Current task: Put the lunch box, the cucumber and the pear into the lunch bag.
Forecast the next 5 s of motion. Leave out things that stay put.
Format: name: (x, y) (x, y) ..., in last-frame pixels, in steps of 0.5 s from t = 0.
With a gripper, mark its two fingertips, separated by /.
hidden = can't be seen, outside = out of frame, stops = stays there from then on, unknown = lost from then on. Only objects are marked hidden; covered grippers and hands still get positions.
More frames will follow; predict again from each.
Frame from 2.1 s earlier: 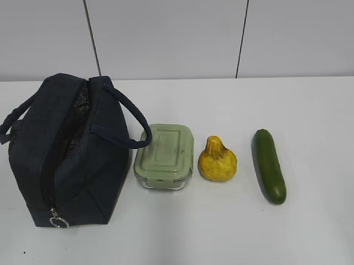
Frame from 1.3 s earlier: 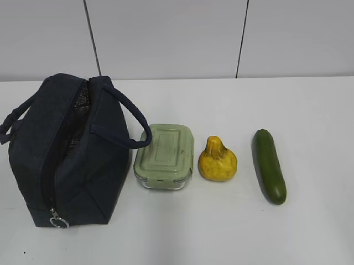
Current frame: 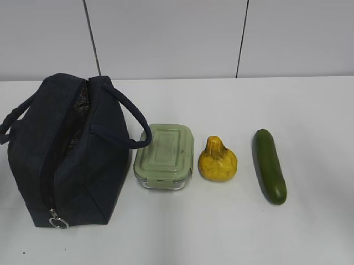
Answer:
green cucumber: (269, 166) (269, 166) (269, 166) (269, 166) (269, 166) (270, 162) (273, 142) (173, 71) (80, 63) hidden hidden
robot's left gripper: outside (5, 110)/(20, 107) (15, 128)/(30, 127) (30, 139)/(31, 139) (29, 137)/(31, 137) (29, 136)/(31, 136) (29, 136)/(31, 136) (31, 134)/(32, 134) (32, 133)/(33, 133) (32, 132)/(34, 132) (33, 130)/(35, 130)
robot's right gripper: outside (306, 137)/(337, 131) (290, 148)/(318, 144) (283, 152)/(311, 148) (266, 150)/(292, 148) (255, 164)/(280, 163) (262, 167)/(282, 165) (166, 53)/(185, 61) (49, 59)/(73, 70) (65, 110)/(87, 113) (66, 127)/(98, 125)

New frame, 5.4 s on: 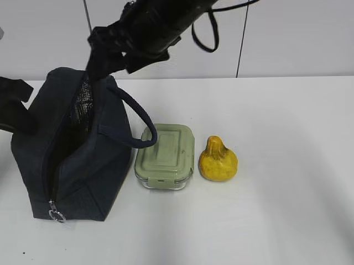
robot's right gripper: (91, 76)/(122, 71) (188, 93)/(216, 85) (203, 145)/(229, 135) (209, 155)/(221, 149) (177, 86)/(186, 83) (80, 65)/(90, 64) (67, 104)/(86, 96) (133, 74)/(154, 72) (186, 128)/(203, 136) (175, 145)/(194, 157) (171, 150)/(187, 162)

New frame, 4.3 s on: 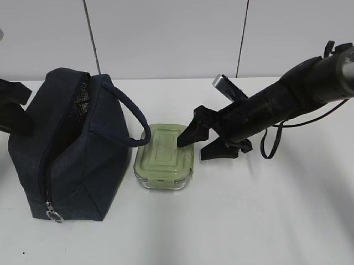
dark blue lunch bag: (70, 146) (70, 146) (70, 146) (70, 146) (70, 146) (70, 146) (71, 150) (73, 154) (78, 149) (72, 150) (74, 149)
green-lidded lunch box: (164, 156) (162, 157) (164, 148) (175, 109) (137, 74) (96, 39) (83, 57) (82, 97) (99, 136) (80, 141) (94, 148)
yellow pear: hidden hidden hidden hidden hidden hidden hidden (77, 175) (77, 179) (66, 186) (67, 183)
robot's right gripper: (180, 142)/(200, 153) (172, 148)/(190, 161) (173, 151)/(184, 160) (187, 110)/(197, 119) outside/(162, 13) (150, 3)/(164, 15) (77, 37)/(95, 46) (94, 93)/(111, 96) (118, 126)/(134, 124) (67, 130)/(90, 125) (83, 89)/(109, 81)

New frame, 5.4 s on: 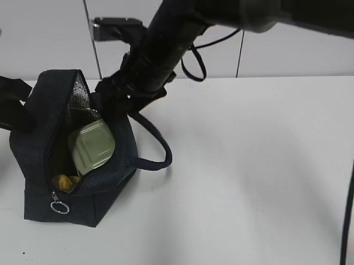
dark blue lunch bag: (74, 149) (80, 148) (133, 128) (156, 132) (159, 144) stops
green-lidded lunch box: (92, 149) (97, 146) (143, 127) (165, 132) (168, 141) stops
yellow pear: (66, 183) hidden hidden hidden (143, 175) stops
robot's left gripper: (31, 127)/(32, 127) (38, 129)/(39, 129) (100, 108)/(101, 108) (121, 111)/(122, 111) (122, 118)/(126, 118) (108, 83)/(122, 84) (72, 99)/(88, 102) (56, 129)/(70, 134) (57, 139)/(70, 144) stops
robot's right gripper: (106, 115)/(129, 107) (125, 104)/(126, 104) (160, 81)/(161, 81) (190, 91)/(190, 90) (189, 103)/(196, 101) (194, 70)/(216, 62) (189, 129)/(211, 114) (167, 239)/(183, 208) (150, 253)/(161, 226) (149, 252)/(160, 226) (169, 239)/(181, 216)

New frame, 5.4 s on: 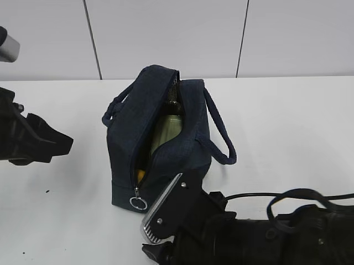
dark blue lunch bag: (160, 144) (160, 144) (160, 144) (160, 144) (160, 144) (160, 144) (160, 144) (160, 144) (160, 144) (156, 145) (151, 146)
robot's left gripper: (57, 141)/(70, 146) (57, 141)/(70, 146) (57, 141)/(70, 146) (57, 141)/(70, 146) (57, 141)/(70, 146) (57, 141)/(70, 146) (58, 141)/(70, 146) (58, 141)/(70, 146) (58, 141)/(70, 146) (62, 141)/(74, 145) (65, 150)/(78, 158)
robot's right gripper: (148, 254)/(161, 230) (143, 228)/(159, 210) (144, 227)/(160, 209) (128, 215)/(145, 198) (133, 230)/(148, 214) (124, 224)/(136, 210) (124, 216)/(132, 208) (128, 212)/(128, 211) (134, 218)/(134, 217) (129, 199)/(129, 198) (114, 153)/(114, 153)

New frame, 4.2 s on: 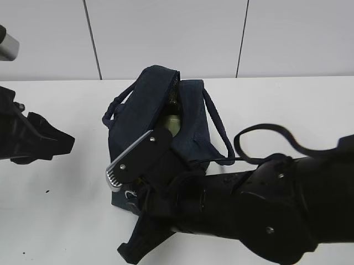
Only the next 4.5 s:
dark blue lunch bag: (160, 144) (154, 146) (149, 147) stops
robot's left gripper: (59, 141)/(71, 145) (63, 143)/(75, 147) (63, 164)/(77, 175) (88, 171)/(99, 185) (104, 173)/(115, 186) (111, 182)/(111, 182) (112, 181)/(112, 181) (112, 182)/(113, 182) (112, 181)/(113, 183) (85, 126)/(100, 135)
robot's right gripper: (133, 208)/(133, 208) (112, 180)/(112, 180) (121, 148)/(122, 148) (121, 147)/(122, 147) (121, 147)/(122, 147) (115, 126)/(115, 126) (143, 86)/(144, 86) (161, 71)/(161, 71) (177, 63)/(177, 63) (176, 66)/(177, 66)

